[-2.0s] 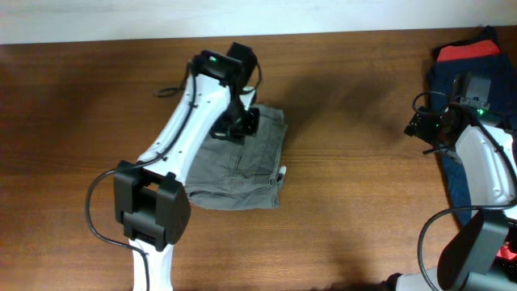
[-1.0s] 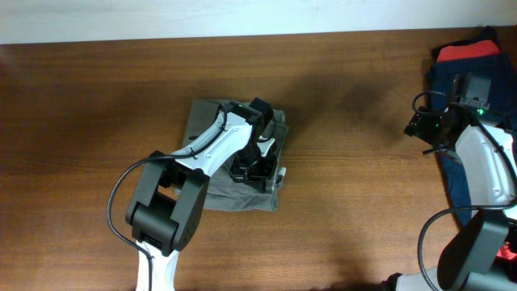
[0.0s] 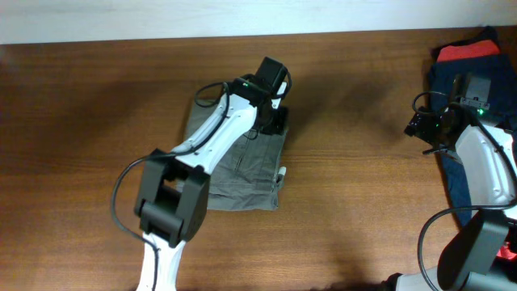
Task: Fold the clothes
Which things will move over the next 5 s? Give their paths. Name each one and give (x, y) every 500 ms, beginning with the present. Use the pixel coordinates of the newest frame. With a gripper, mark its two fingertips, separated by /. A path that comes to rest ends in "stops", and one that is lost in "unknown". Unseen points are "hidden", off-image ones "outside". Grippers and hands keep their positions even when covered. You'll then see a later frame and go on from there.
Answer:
folded grey shorts: (232, 154) (232, 154) (232, 154) (232, 154) (232, 154) (232, 154) (232, 154) (232, 151) (226, 134) (187, 109) (125, 100)
robot's left gripper: (274, 125)/(274, 125) (263, 125)/(263, 125) (244, 111)/(251, 111) (179, 120)/(213, 117) (170, 126)/(200, 123) (180, 149)/(208, 143) (187, 151)/(212, 143) (198, 146)/(202, 145) (199, 122)/(199, 121) (157, 109)/(157, 109) (89, 130)/(89, 129)

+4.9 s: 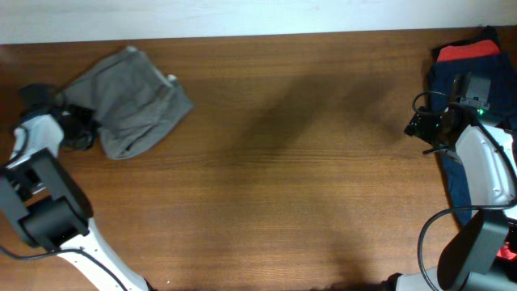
folded grey shorts: (128, 102) (114, 92) (105, 85) (103, 81) (103, 77) stops
robot's left gripper: (101, 125)/(101, 124) (74, 125)/(74, 125) (106, 111)/(106, 110) (95, 109)/(94, 107) (94, 101)/(93, 99) (99, 101)/(98, 96) (98, 97)/(98, 92) (101, 102)/(103, 87) (103, 106)/(105, 86) (105, 114)/(106, 104) (76, 85)/(76, 85)

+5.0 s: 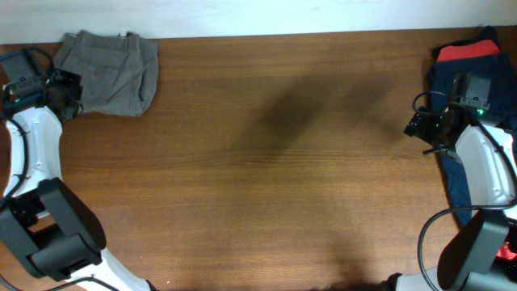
robot's left gripper: (76, 85)/(76, 85) (102, 96)/(102, 96) (111, 100)/(111, 100) (111, 87)/(111, 87) (120, 98)/(120, 98) (75, 61)/(75, 61) (40, 98)/(42, 96) (52, 110)/(54, 108) (55, 43)/(56, 42) (95, 40)/(95, 40) (123, 64)/(124, 64)

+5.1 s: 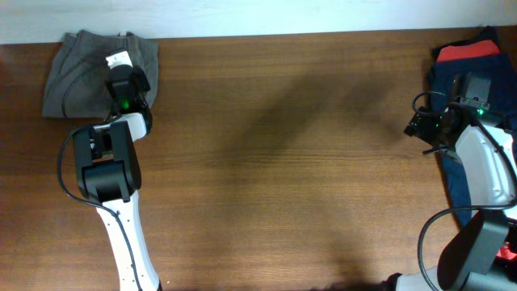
robot's left gripper: (123, 64)/(124, 63) (84, 23)/(124, 14) (110, 40)/(156, 40) (105, 68)/(160, 75) (112, 134)/(172, 152) (127, 147)/(180, 162) (132, 154)/(182, 168) (146, 190)/(191, 200) (148, 200)/(192, 209) stops
robot's right gripper: (415, 129)/(451, 149) (415, 129)/(451, 149) (415, 129)/(451, 149) (415, 129)/(451, 149) (415, 129)/(451, 149) (415, 129)/(451, 149) (415, 129)/(451, 149) (418, 124)/(455, 145) (426, 101)/(472, 122) (466, 132)/outside (430, 166)/(476, 186)

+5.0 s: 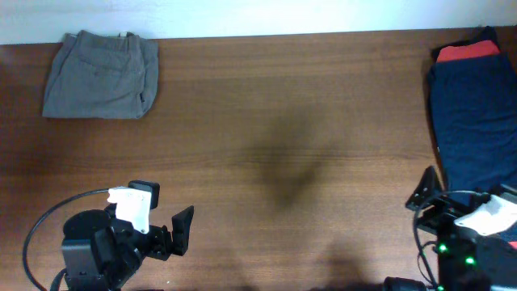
robot's left gripper: (148, 200)/(192, 209) (148, 200)/(192, 209) (148, 200)/(192, 209) (148, 200)/(192, 209) (148, 200)/(192, 209) (148, 200)/(192, 209) (148, 200)/(192, 209) (148, 200)/(192, 209) (164, 176)/(204, 188) (158, 181)/(199, 191) (137, 184)/(181, 188)
robot's right gripper: (427, 166)/(473, 185) (386, 172)/(426, 180) (376, 172)/(417, 175) (369, 173)/(409, 174) stops

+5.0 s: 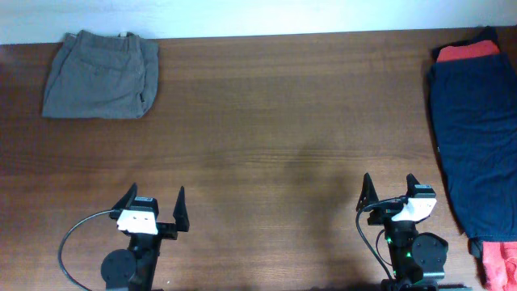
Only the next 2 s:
robot's left gripper: (138, 184)/(182, 188) (115, 189)/(161, 184) stops

